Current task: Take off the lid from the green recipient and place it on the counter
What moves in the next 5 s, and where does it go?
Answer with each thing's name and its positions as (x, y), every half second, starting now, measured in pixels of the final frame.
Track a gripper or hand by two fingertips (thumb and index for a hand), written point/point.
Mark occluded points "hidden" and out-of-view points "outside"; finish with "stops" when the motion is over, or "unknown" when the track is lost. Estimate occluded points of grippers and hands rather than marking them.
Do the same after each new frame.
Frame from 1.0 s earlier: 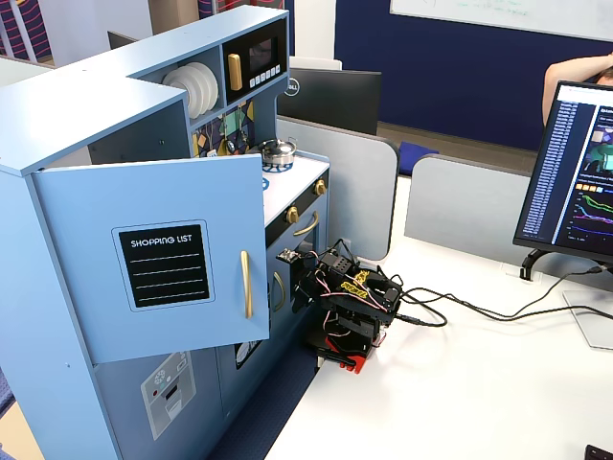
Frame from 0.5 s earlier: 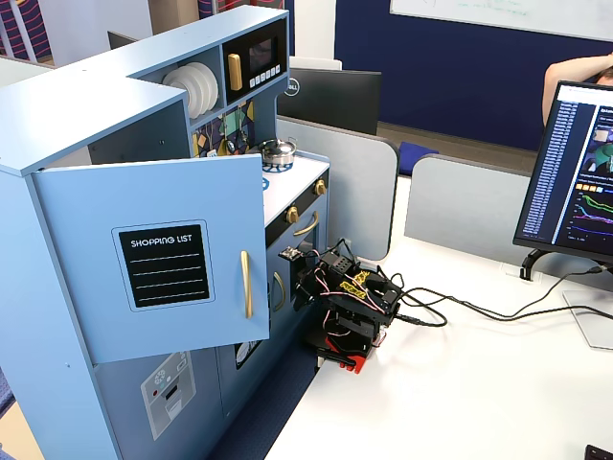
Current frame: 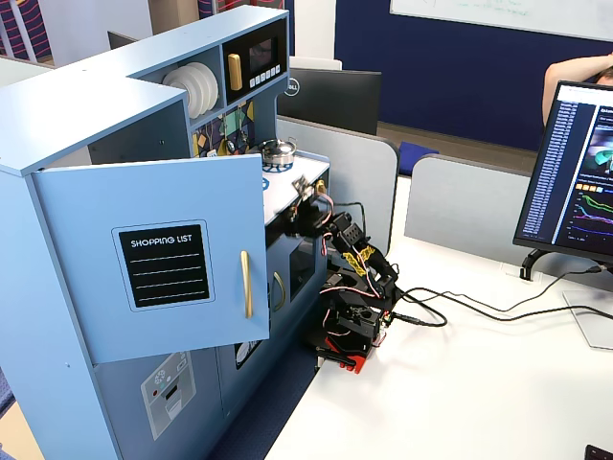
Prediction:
green lid: hidden hidden hidden hidden hidden hidden (256, 163) (265, 182) (267, 192) stops
black robot gripper: (262, 233)/(265, 228) (251, 210)/(254, 203) (233, 202)/(243, 190) (231, 196)/(241, 186) (234, 191)/(241, 185) (240, 175)/(245, 172) (260, 170)/(265, 166) (268, 189)/(274, 185) (273, 202)/(279, 196) (280, 215)/(286, 208) (285, 240)/(291, 233)

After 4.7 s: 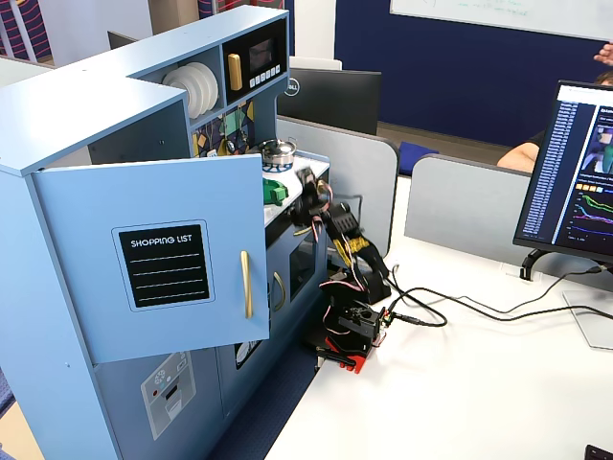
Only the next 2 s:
black robot gripper: (283, 220)/(289, 213) (287, 253)/(292, 247) (291, 286)/(295, 282) (294, 312)/(297, 310) (294, 312)/(297, 310)
human hand: (605, 65)/(594, 57) (601, 67)/(590, 59) (596, 68)/(586, 61) stops

